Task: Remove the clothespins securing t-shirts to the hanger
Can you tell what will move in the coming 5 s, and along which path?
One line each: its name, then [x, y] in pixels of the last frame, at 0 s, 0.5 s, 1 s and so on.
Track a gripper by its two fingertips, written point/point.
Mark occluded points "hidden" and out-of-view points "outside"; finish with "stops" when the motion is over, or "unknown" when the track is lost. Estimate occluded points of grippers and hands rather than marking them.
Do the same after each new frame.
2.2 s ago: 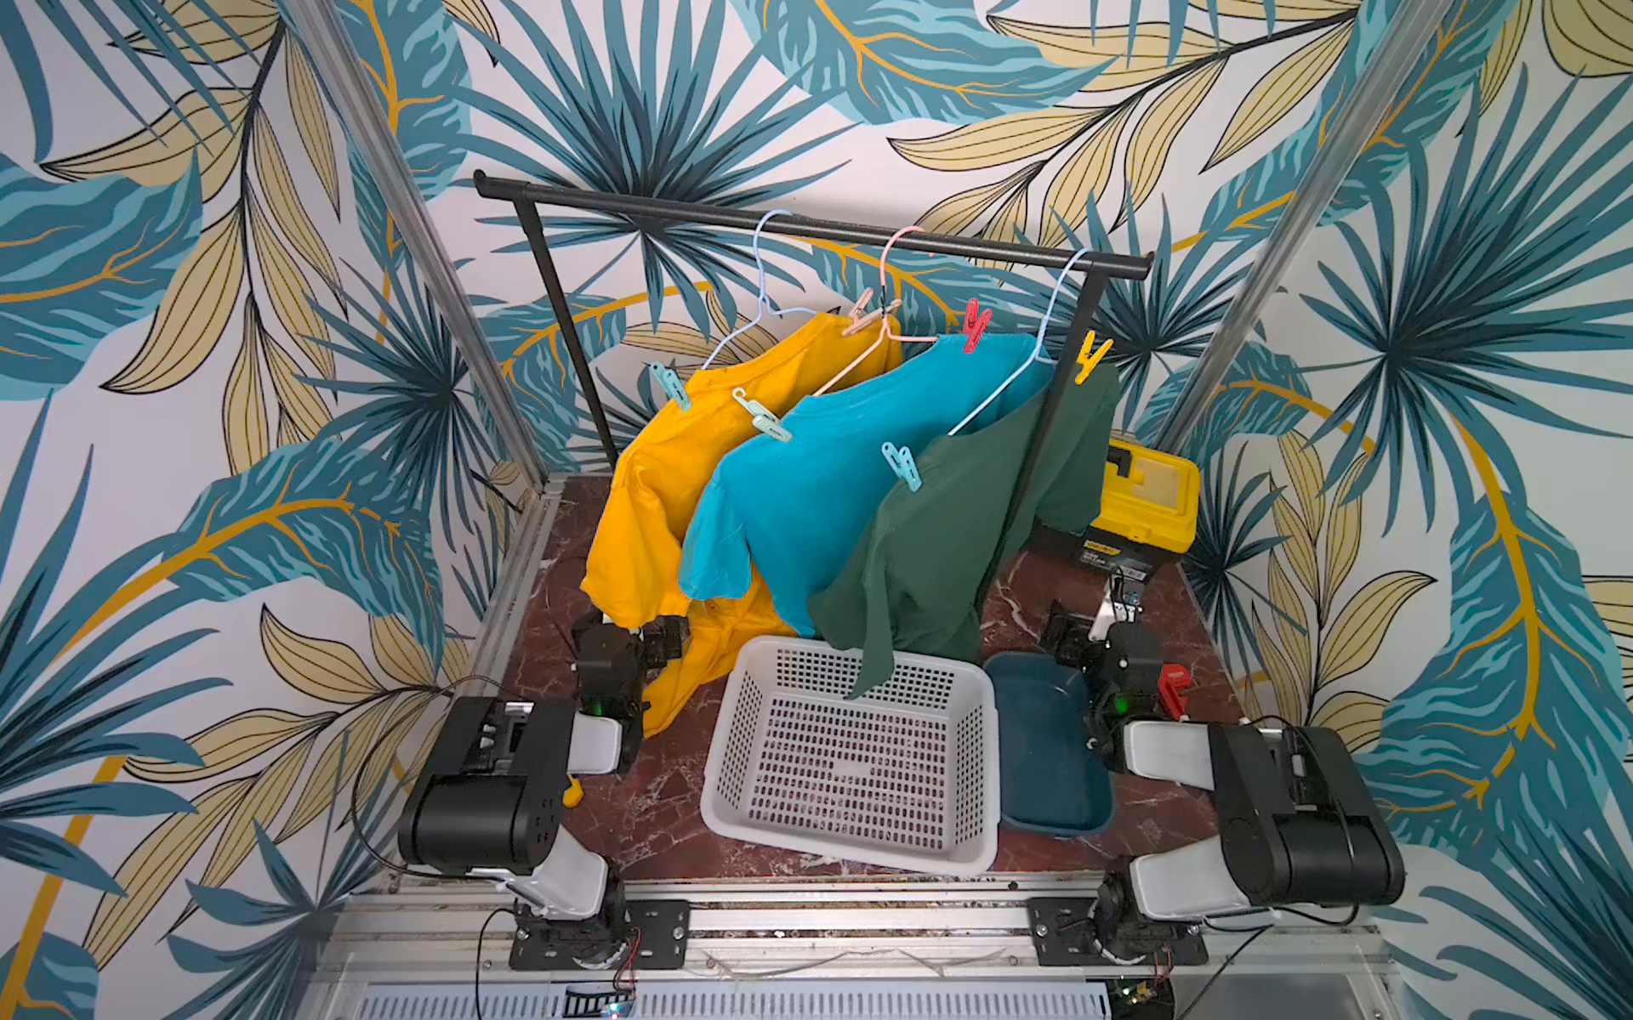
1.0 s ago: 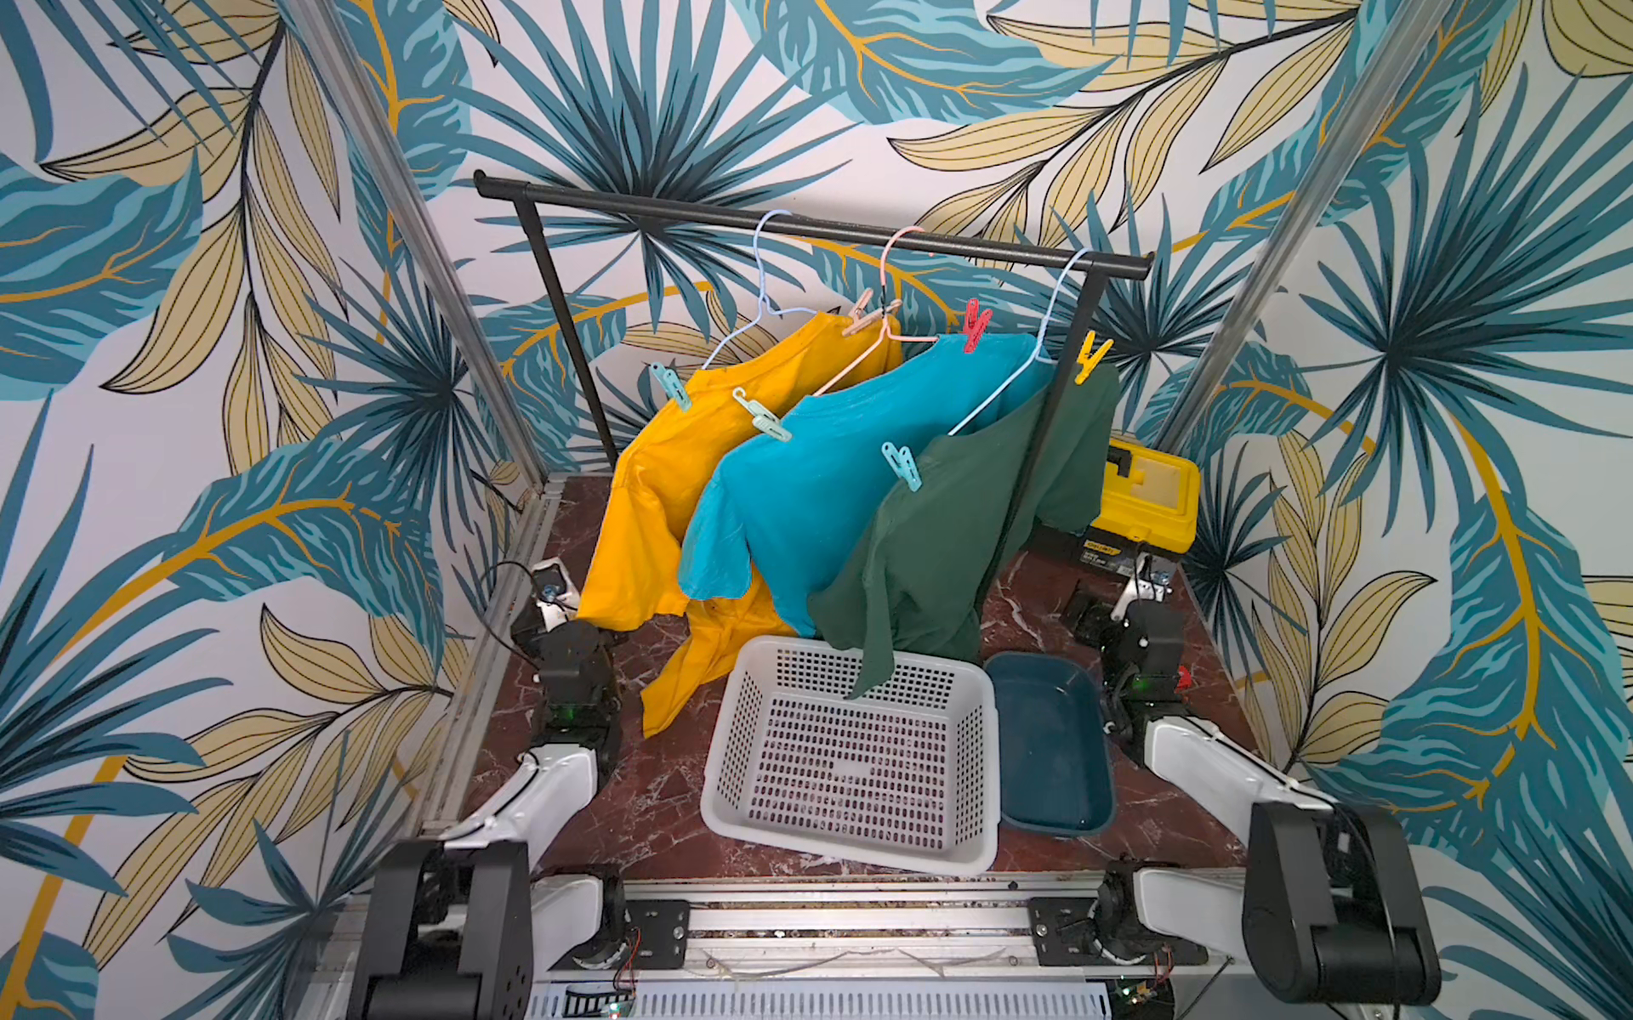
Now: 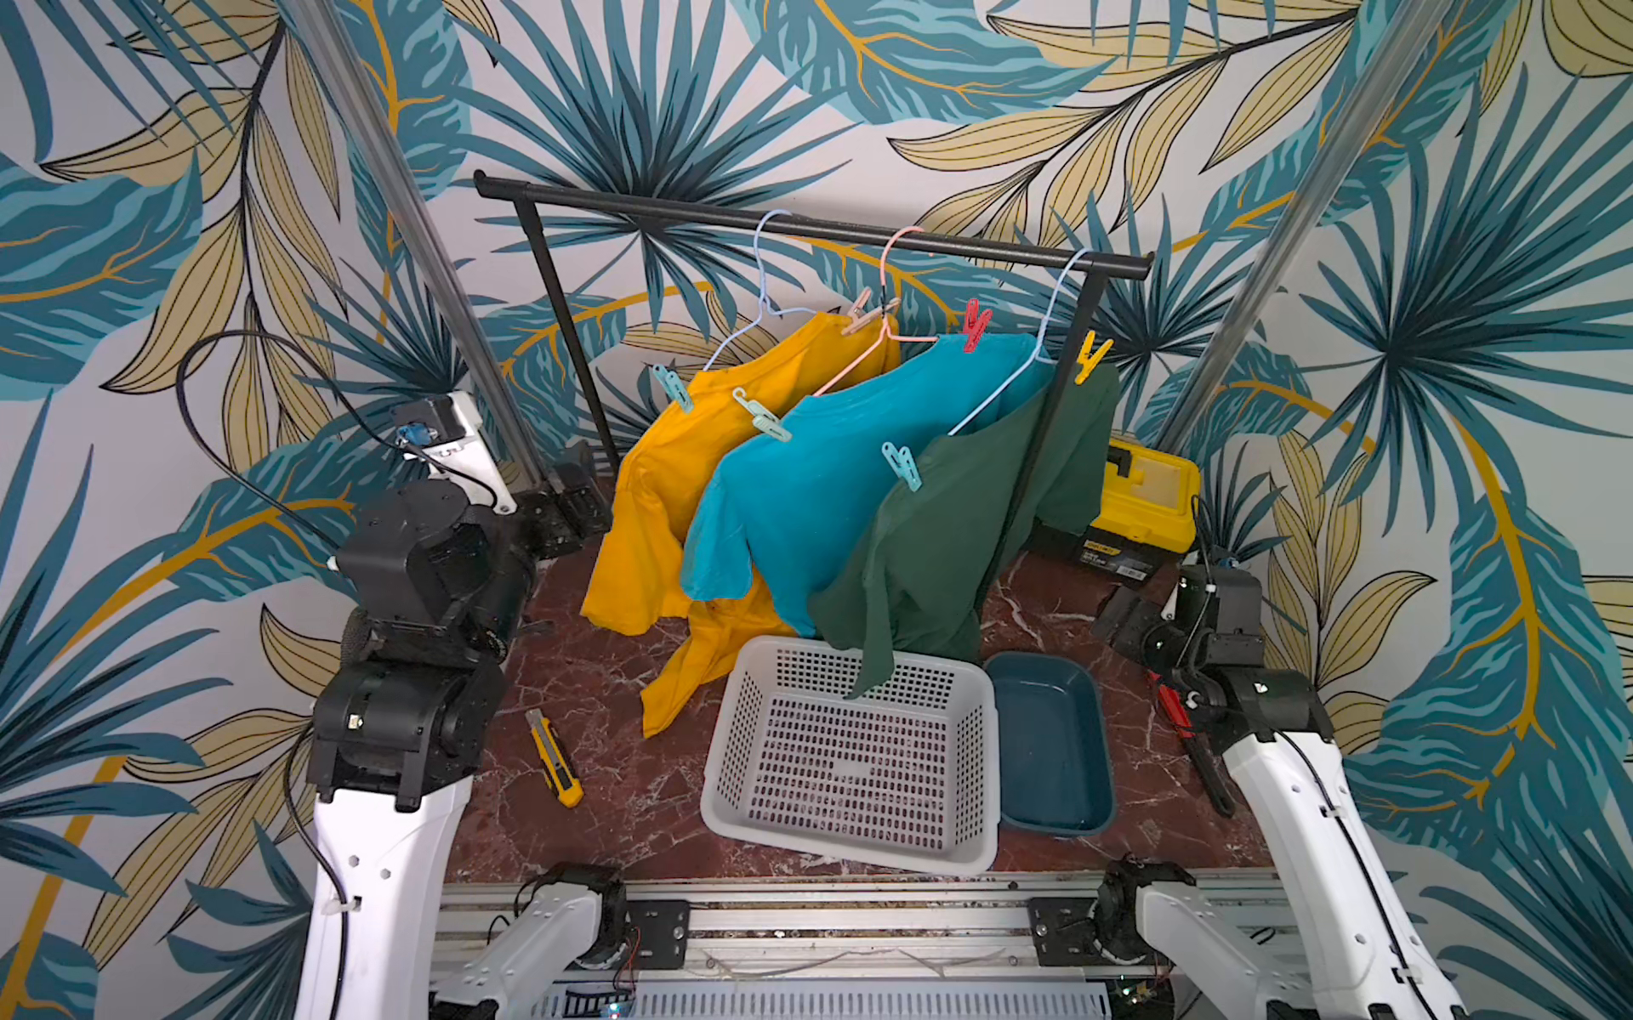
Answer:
dark green t-shirt: [957, 523] [957, 523] [957, 523] [957, 523] [954, 520] [950, 516] [940, 497] [929, 474] [867, 500] [832, 523] [796, 464]
pale blue wire hanger: [1013, 395] [1013, 395] [1013, 395] [1013, 395] [1009, 389] [1004, 381] [981, 344] [954, 298] [883, 334] [829, 367] [773, 270]
light blue clothespin: [901, 464] [901, 464] [901, 464] [903, 466] [899, 458] [894, 448] [860, 419] [819, 385] [743, 426] [666, 479] [554, 423]
yellow clothespin: [1090, 357] [1090, 357] [1090, 357] [1090, 357] [1088, 351] [1085, 343] [1070, 305] [1051, 260] [987, 291] [944, 316] [929, 181]
left gripper: [577, 464]/[607, 510] [885, 472]/[878, 515] [918, 484]/[905, 521] [915, 501]/[908, 516] [907, 498]/[903, 508] [900, 489]/[897, 499] [868, 458]/[865, 469] [829, 421]/[827, 433] [758, 467]/[758, 479] [691, 515]/[691, 528] [595, 467]/[602, 474]
right gripper: [1118, 592]/[1148, 586] [1095, 604]/[1125, 594] [1081, 605]/[1116, 592] [1077, 604]/[1113, 592] [1080, 607]/[1115, 596] [1084, 611]/[1117, 601] stops

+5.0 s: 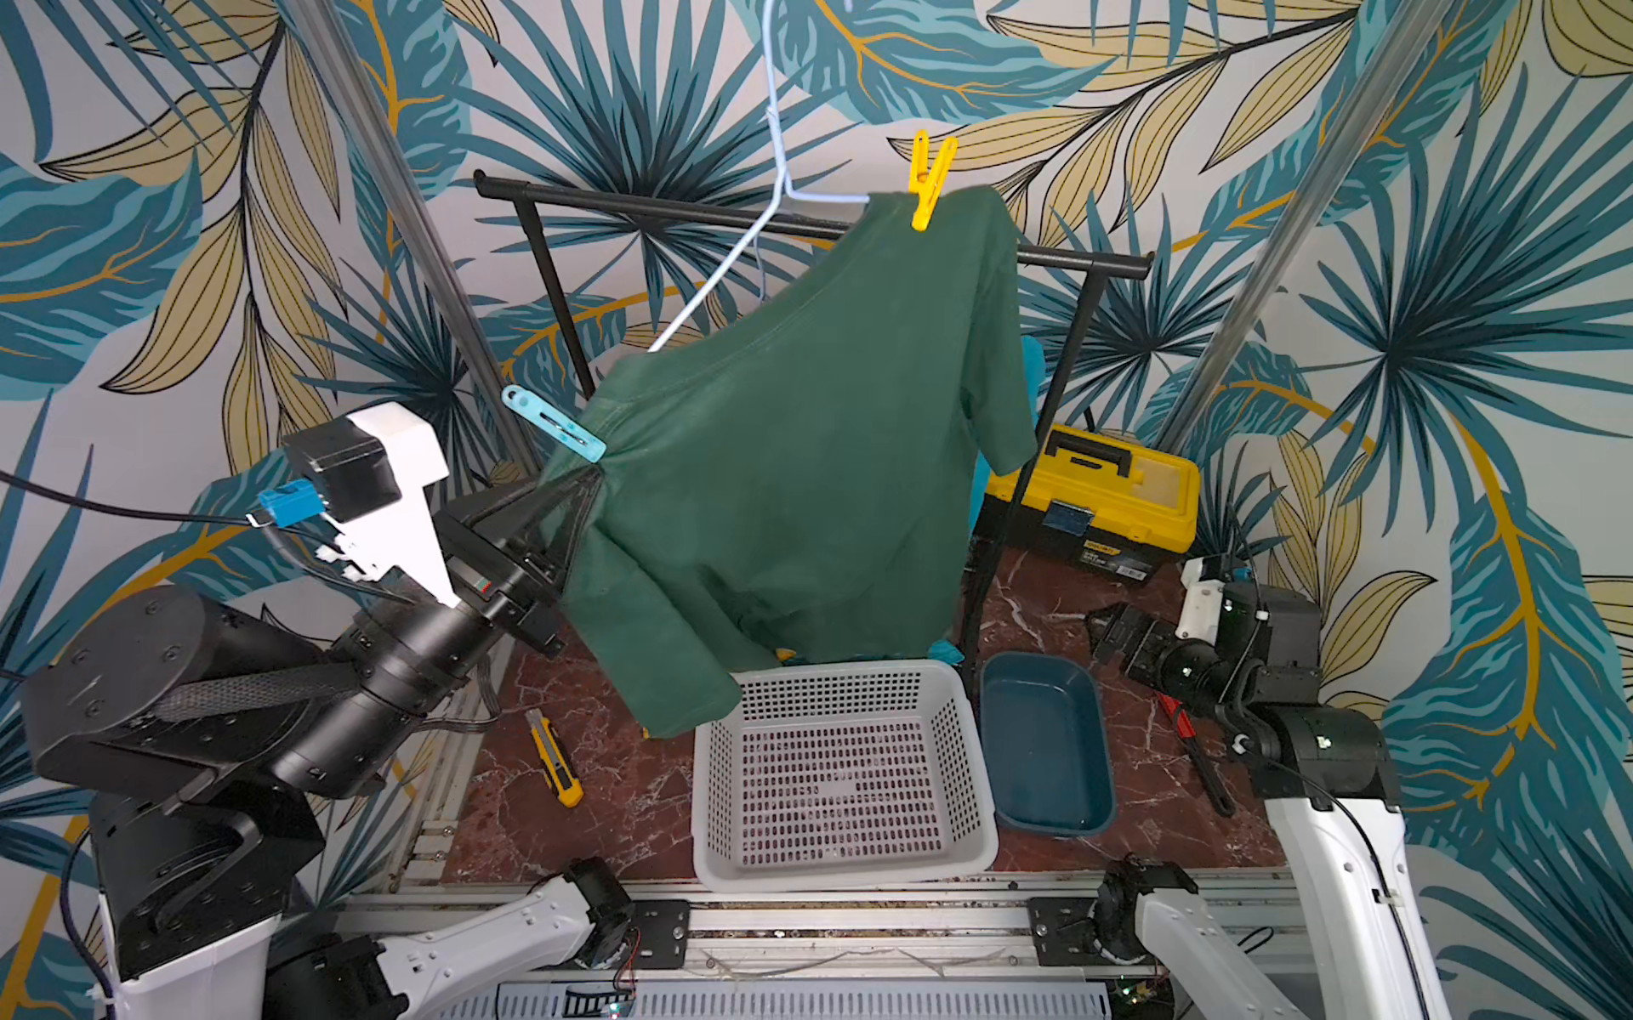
dark green t-shirt: [796, 464] [766, 395] [771, 491] [764, 616] [798, 700] [821, 736] [829, 748] stops
pale blue wire hanger: [773, 270] [732, 168] [731, 260] [742, 424] [811, 558] [856, 619] [874, 640] [885, 654] stops
light blue clothespin: [554, 423] [482, 372] [434, 464] [493, 578] [632, 644] [710, 674] [737, 688] [749, 689] [745, 674] [753, 671] [763, 680]
yellow clothespin: [929, 181] [914, 48] [955, 146] [923, 339] [933, 513] [952, 598] [966, 631] [974, 657] [973, 667] stops
left gripper: [595, 467]/[602, 474] [538, 421]/[549, 428] [501, 515]/[511, 525] [539, 621]/[548, 629] [652, 682]/[657, 691] [720, 708]/[721, 718] [745, 720]/[746, 730] [761, 722]/[761, 732] [767, 720]/[762, 738] [769, 703]/[756, 736] [769, 657]/[755, 692]
right gripper: [1084, 617]/[1118, 609] [1084, 617]/[1118, 609] [1078, 617]/[1113, 607] [1077, 617]/[1113, 607] [1075, 605]/[1106, 600] [1025, 599]/[1051, 605] [944, 597]/[965, 619] [892, 597]/[911, 624] [891, 595]/[907, 615] [899, 594]/[909, 608] [904, 598]/[914, 610]

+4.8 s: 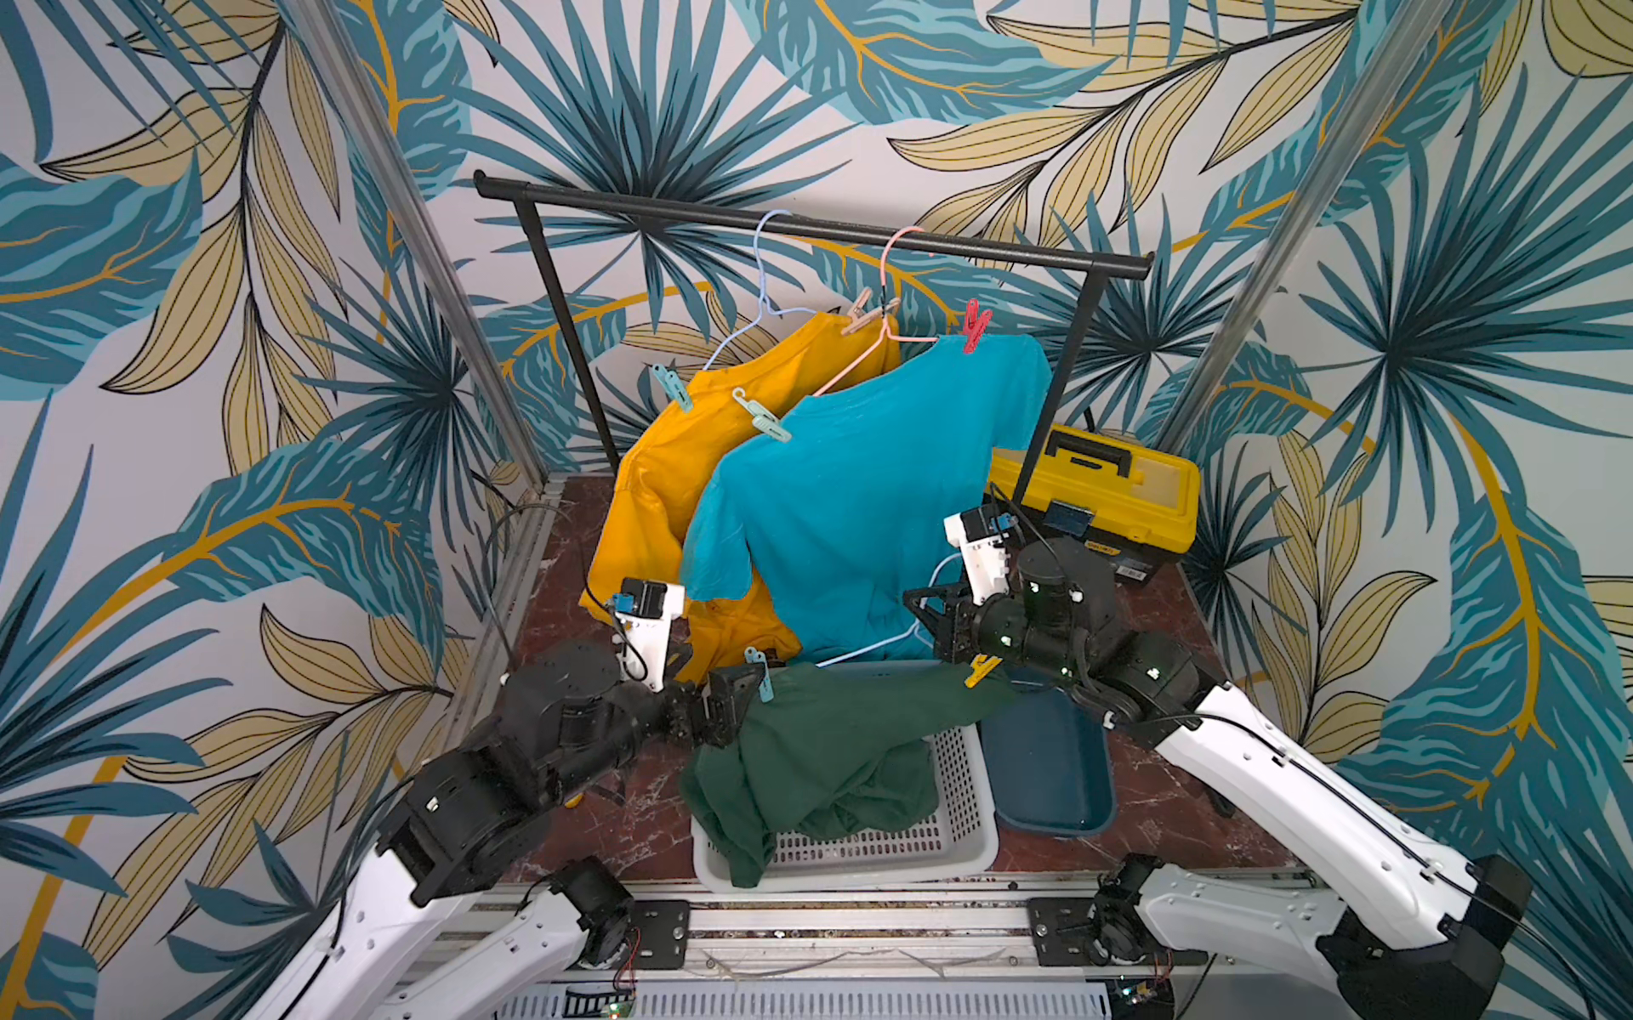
light blue clothespin: [760, 676] [768, 686] [768, 686] [768, 686] [769, 686] [778, 682] [800, 665] hidden hidden hidden hidden
left gripper: [763, 663]/[750, 701] [778, 648]/[763, 678] [781, 652]/[766, 678] [781, 655]/[768, 676] [780, 658]/[771, 673] [780, 656]/[775, 667] [804, 636]/[797, 650] [909, 708]/[901, 721] [996, 789]/[988, 799] [1026, 796]/[1018, 806] [1011, 752]/[1056, 790]

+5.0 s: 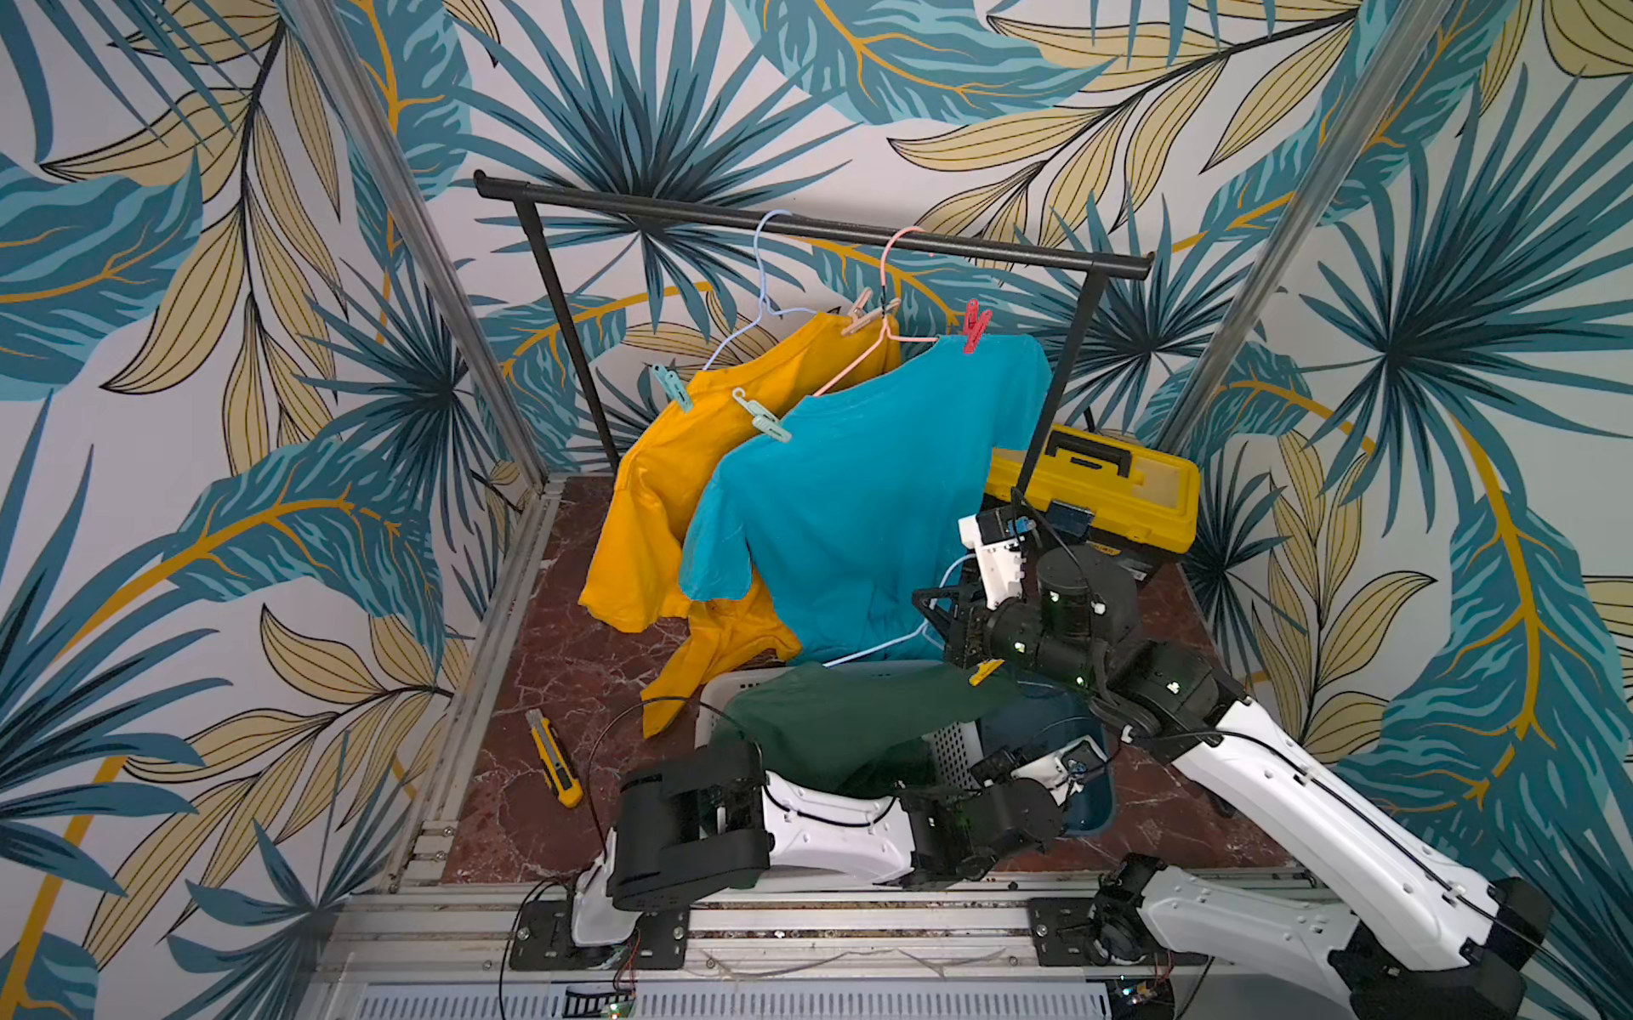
yellow clothespin: [982, 671] [982, 671] [982, 671] [982, 671] [980, 673] [980, 673] [980, 673] [966, 655] [958, 632] stops
left gripper: [1011, 752]/[1056, 790] [982, 729]/[1038, 775] [899, 667]/[911, 721] [839, 619]/[814, 676] [868, 634]/[838, 669] [872, 661]/[847, 680] [870, 663]/[858, 674] [860, 655]/[852, 665] [853, 671]/[846, 681] [850, 681]/[847, 691] [847, 687]/[850, 697]
right gripper: [914, 594]/[924, 607] [914, 594]/[924, 607] [912, 594]/[922, 607] [910, 595]/[920, 607] [906, 597]/[916, 609] [906, 597]/[916, 609] [906, 597]/[916, 609] [894, 603]/[916, 628] [950, 586]/[971, 622] stops

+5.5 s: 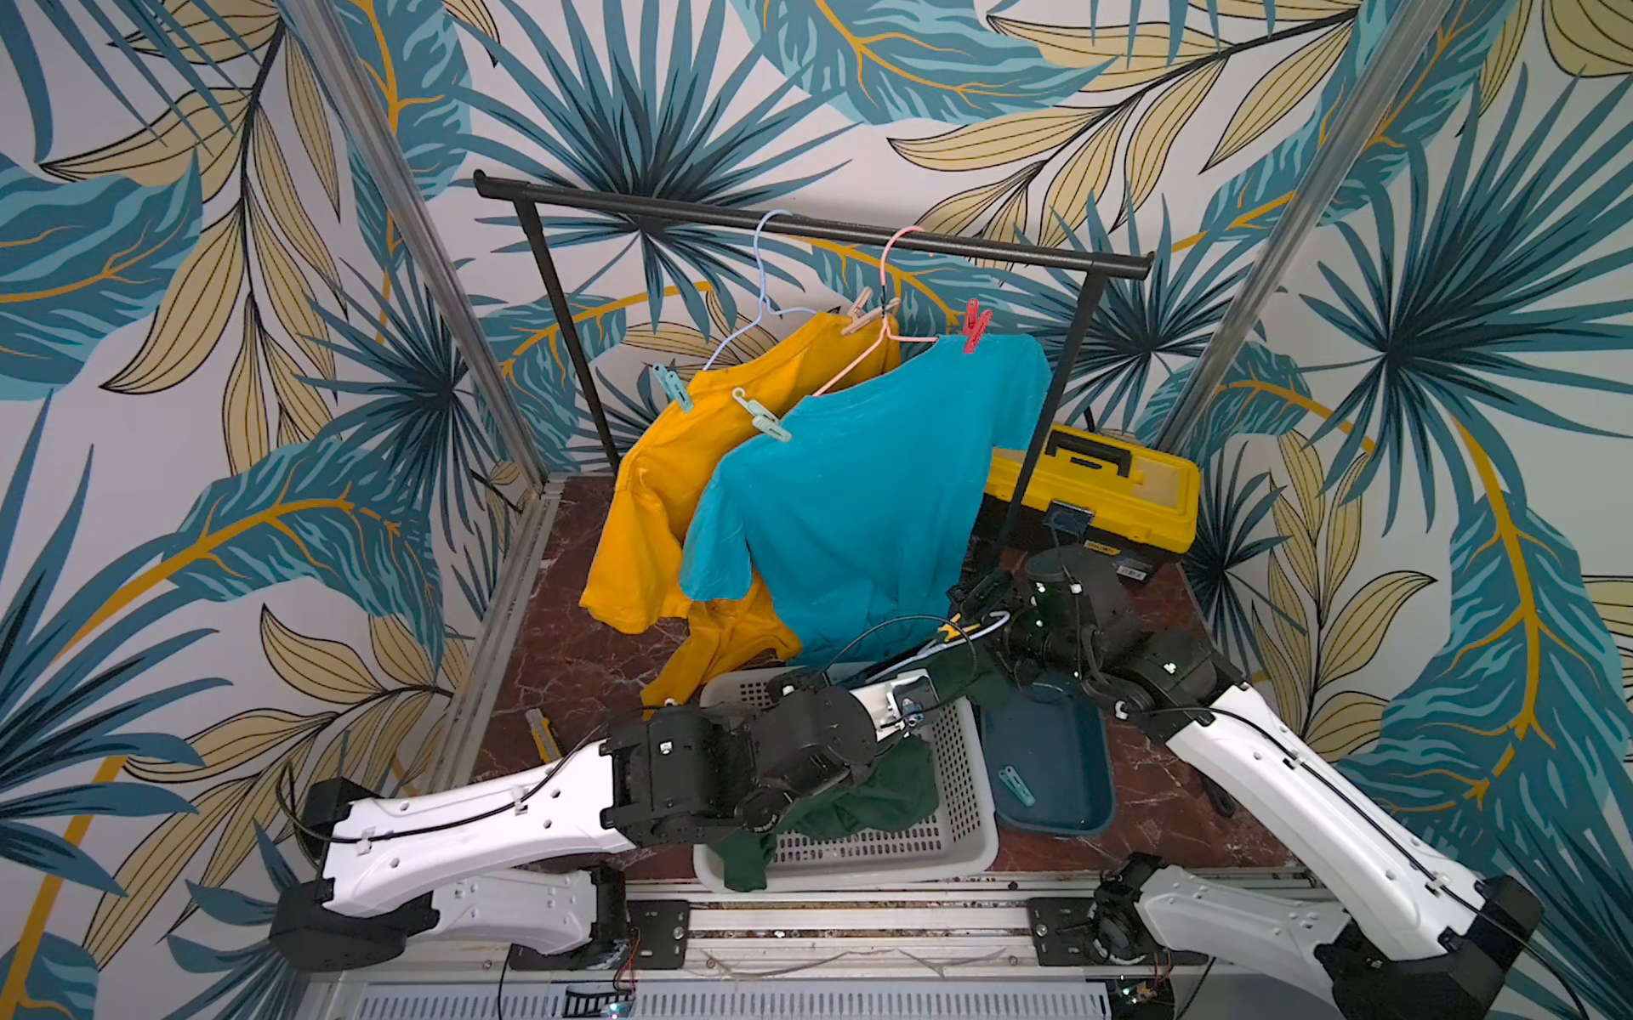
pale blue wire hanger: [901, 676] [906, 686] [906, 688] [906, 690] [906, 691] [906, 697] [906, 699] [906, 699] [902, 692] [893, 673] [876, 634]
yellow clothespin: [957, 630] [964, 637] [959, 637] [961, 640] [962, 642] [956, 645] [954, 647] [975, 650] [1029, 705] [1044, 757] [1044, 757]
left gripper: [845, 694]/[852, 704] [850, 699]/[857, 709] [850, 699]/[857, 709] [850, 700]/[857, 710] [850, 701]/[857, 711] [850, 705]/[857, 716] [850, 706]/[857, 717] [850, 706]/[857, 717] [848, 703]/[856, 713] [840, 688]/[847, 699] [823, 665]/[830, 675]
right gripper: [949, 597]/[975, 632] [957, 607]/[982, 643] [957, 615]/[982, 643] [961, 619]/[982, 644] [966, 624]/[982, 645] [965, 629]/[976, 645] [967, 636]/[975, 649] [985, 640]/[993, 652] [1048, 672]/[1061, 704] [1072, 673]/[1092, 719] [974, 594]/[997, 639]

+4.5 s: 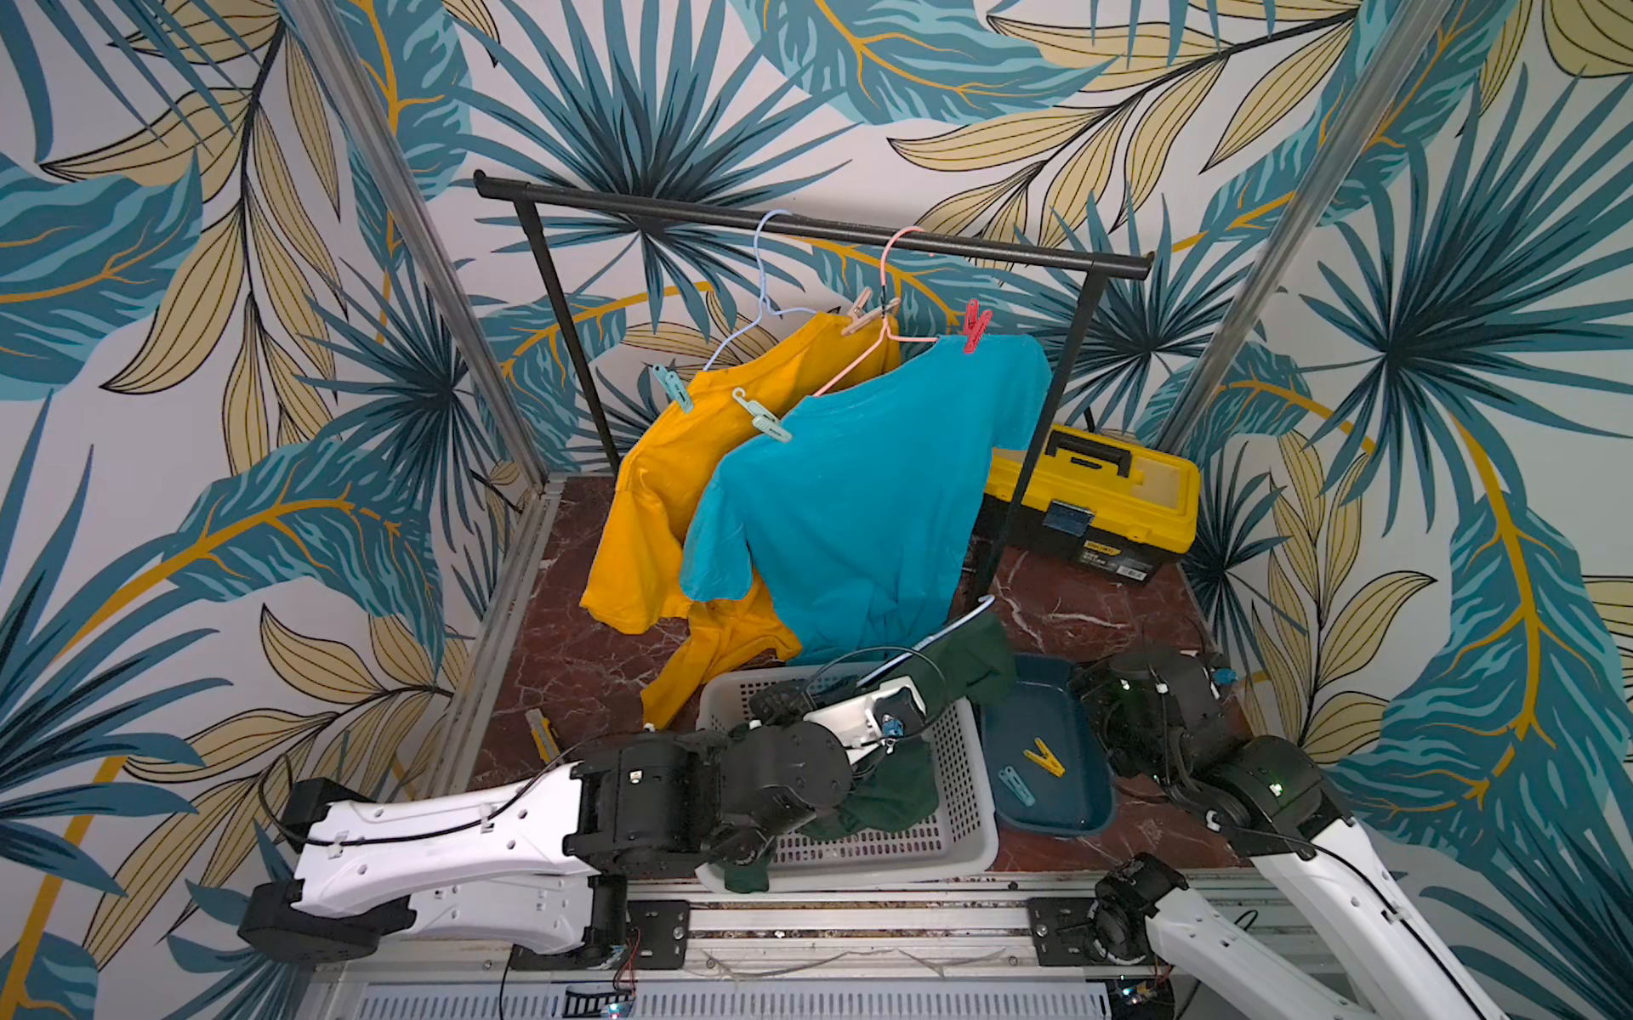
dark green t-shirt: [850, 757] [848, 734] [838, 733] [832, 743] [837, 751] [854, 755] [840, 744] [845, 739] [847, 738] [845, 739] [818, 727]
pale blue wire hanger: [893, 673] [876, 634] [863, 628] [869, 634] [886, 645] [921, 652] [930, 648] [936, 652] [939, 653] [939, 653] [951, 647]
left gripper: [840, 688]/[847, 699] [823, 665]/[830, 675] [815, 658]/[822, 668] [818, 660]/[829, 674] [803, 651]/[847, 693] [752, 615]/[834, 685] [684, 616]/[750, 673] [673, 626]/[739, 684] [675, 636]/[738, 696] [692, 655]/[728, 684] [652, 660]/[665, 672]
right gripper: [1072, 673]/[1092, 719] [974, 594]/[997, 639] [918, 577]/[942, 614] [894, 585]/[912, 609] [893, 588]/[907, 607] [925, 583]/[935, 599] [944, 581]/[954, 596] [959, 579]/[967, 593] [963, 579]/[971, 592] [964, 579]/[972, 592] [1001, 597]/[1009, 610]

